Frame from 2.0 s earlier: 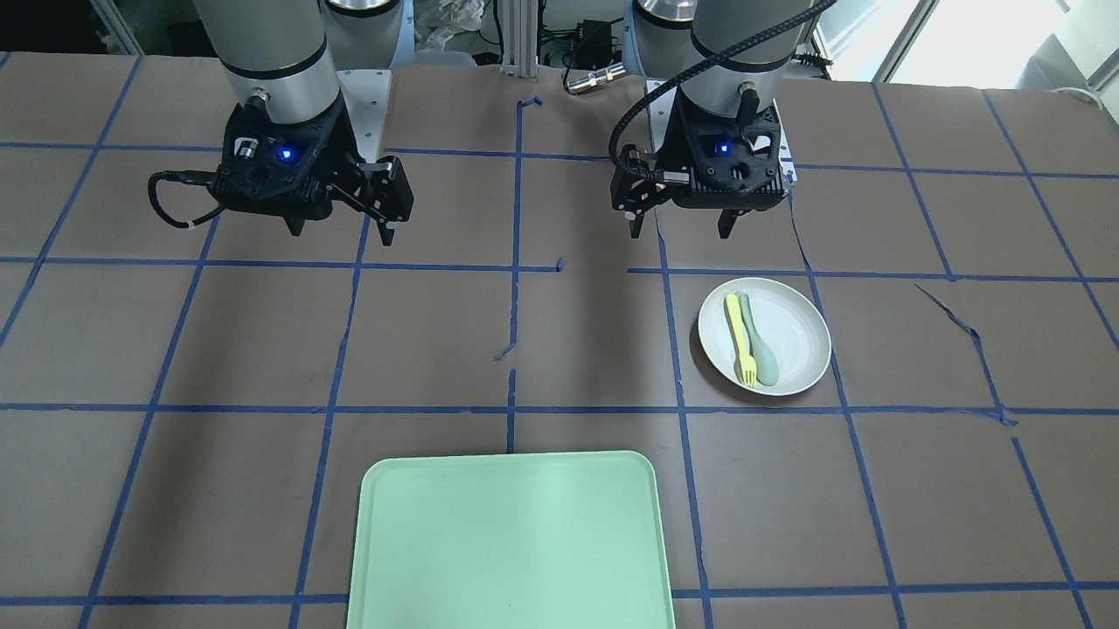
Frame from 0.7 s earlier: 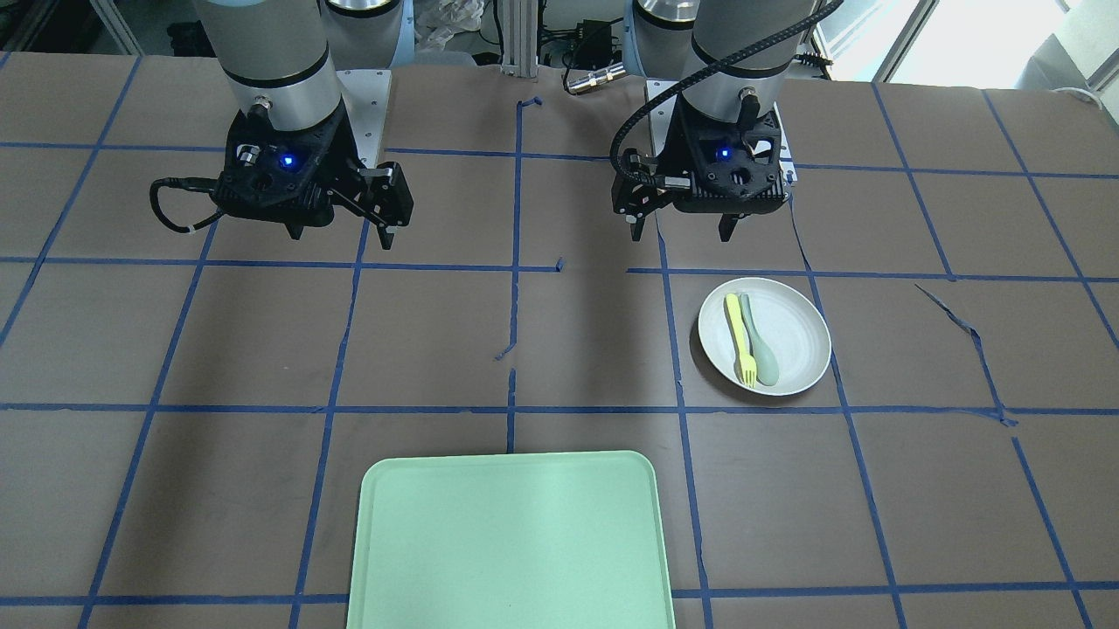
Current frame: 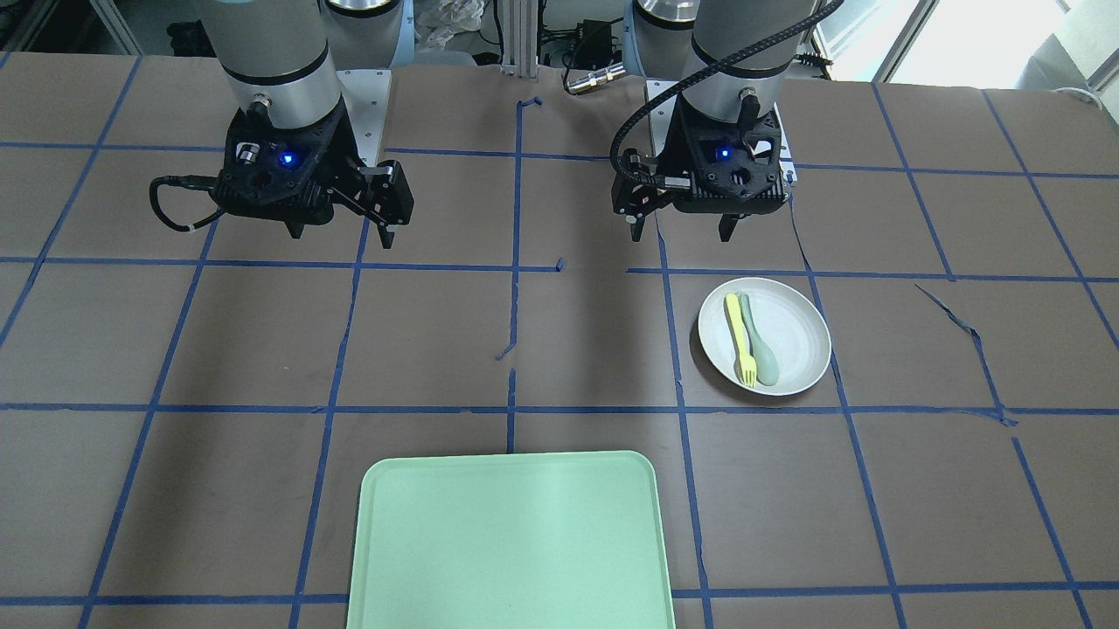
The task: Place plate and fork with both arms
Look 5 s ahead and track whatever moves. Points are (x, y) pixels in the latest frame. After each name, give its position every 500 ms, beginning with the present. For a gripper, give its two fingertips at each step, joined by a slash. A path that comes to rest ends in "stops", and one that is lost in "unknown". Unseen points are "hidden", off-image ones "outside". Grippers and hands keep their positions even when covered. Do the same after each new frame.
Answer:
white round plate: (764, 335) (764, 335) (764, 335) (764, 335) (764, 335) (764, 335) (762, 338) (758, 344) (707, 380) (639, 427) (563, 500)
yellow plastic fork: (740, 339) (740, 339) (740, 339) (740, 339) (740, 339) (740, 339) (739, 342) (737, 348) (686, 383) (618, 431) (545, 505)
pale green spoon: (759, 341) (759, 341) (759, 341) (759, 341) (759, 341) (759, 341) (757, 343) (754, 348) (705, 382) (639, 427) (566, 498)
robot's left gripper: (719, 236)/(638, 235) (719, 236)/(639, 236) (774, 259)/(697, 260) (833, 271)/(760, 270) (853, 301)/(787, 300) (853, 333)/(801, 332) (838, 339)/(805, 339) (821, 341)/(817, 341) (781, 366)/(778, 365) (707, 429)/(705, 429) (627, 520)/(624, 519)

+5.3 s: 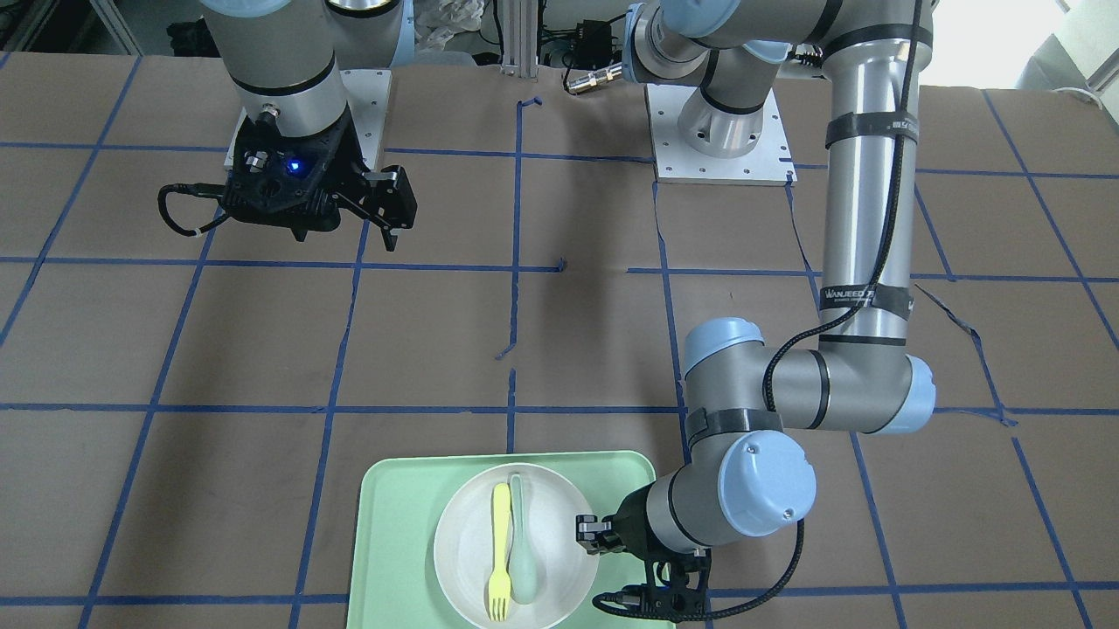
robot's left gripper: (592, 544)/(590, 544) (599, 548)/(570, 546) (662, 465)/(591, 459) (720, 295)/(638, 288) (711, 218)/(631, 215) stops
robot's right gripper: (390, 246)/(309, 237) (390, 246)/(308, 237) (389, 246)/(308, 237) (390, 246)/(308, 237) (389, 253)/(307, 244) (396, 276)/(314, 269) (433, 401)/(349, 399) (476, 504)/(414, 502) (485, 514)/(441, 513) (496, 524)/(460, 523) (504, 529)/(469, 529)

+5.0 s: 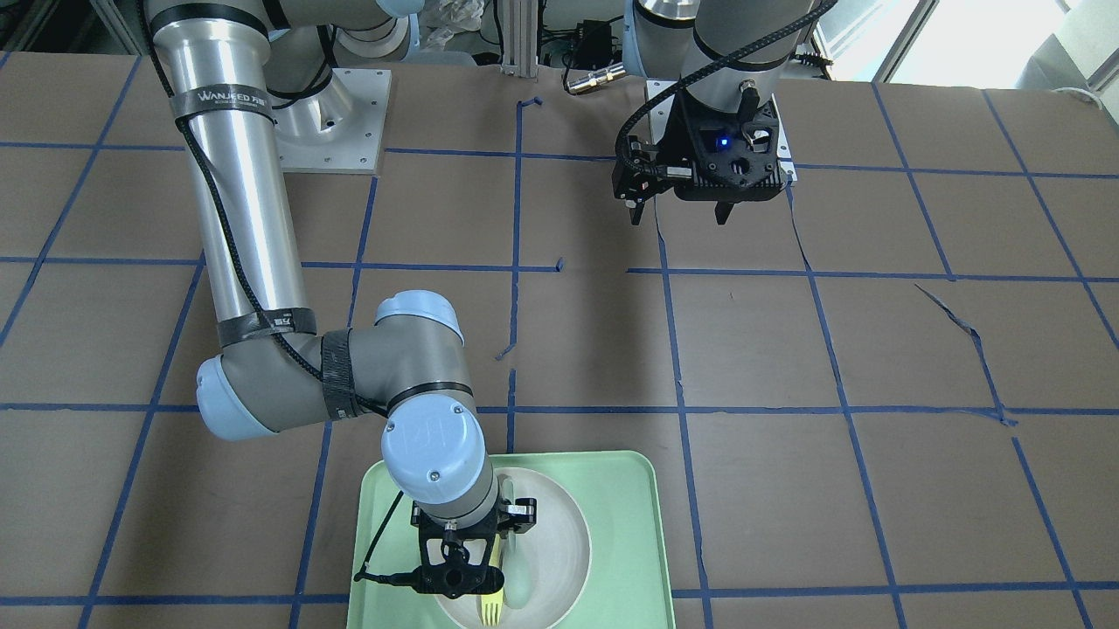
yellow plastic fork: (491, 556) (487, 558) (480, 561) (413, 571) (389, 573) (386, 568) stops
robot's right gripper: (504, 529)/(469, 529) (500, 529)/(468, 529) (489, 524)/(482, 524) (440, 537)/(433, 537) (386, 545)/(379, 545) (418, 529)/(402, 528) (433, 489)/(363, 497) (384, 390)/(304, 397) (339, 276)/(253, 281) (332, 258)/(244, 261) (332, 251)/(243, 253)

